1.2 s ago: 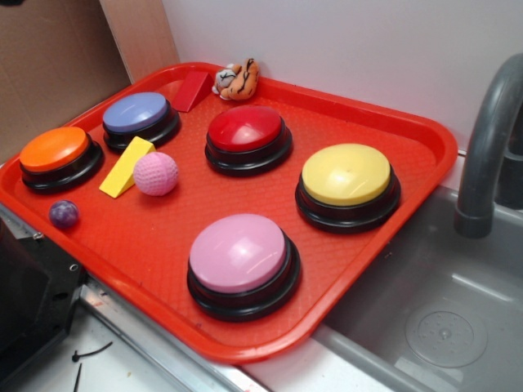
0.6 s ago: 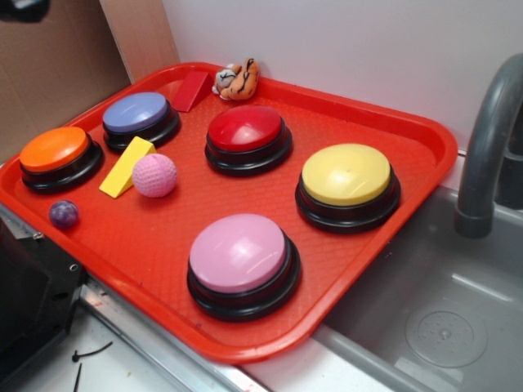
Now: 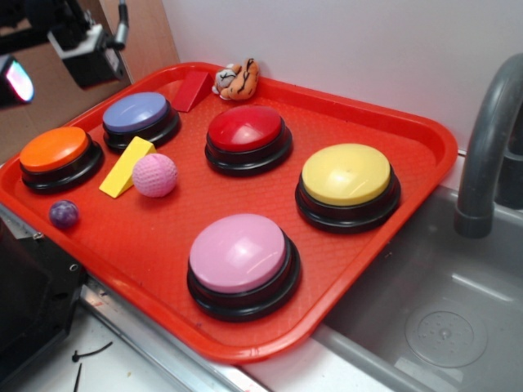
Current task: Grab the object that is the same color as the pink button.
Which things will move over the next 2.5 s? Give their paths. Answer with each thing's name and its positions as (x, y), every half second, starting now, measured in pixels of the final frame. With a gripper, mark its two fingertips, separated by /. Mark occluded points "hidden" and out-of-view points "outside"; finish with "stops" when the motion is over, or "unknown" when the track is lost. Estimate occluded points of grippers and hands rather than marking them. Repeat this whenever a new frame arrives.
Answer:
pink textured ball: (154, 176) (154, 176) (153, 177) (151, 177) (137, 145) (114, 85)
robot's right gripper: (33, 93)/(103, 74) (79, 140)/(144, 114) (128, 173)/(188, 151) (144, 192)/(192, 177) (133, 165)/(171, 152) (117, 95)/(153, 92)

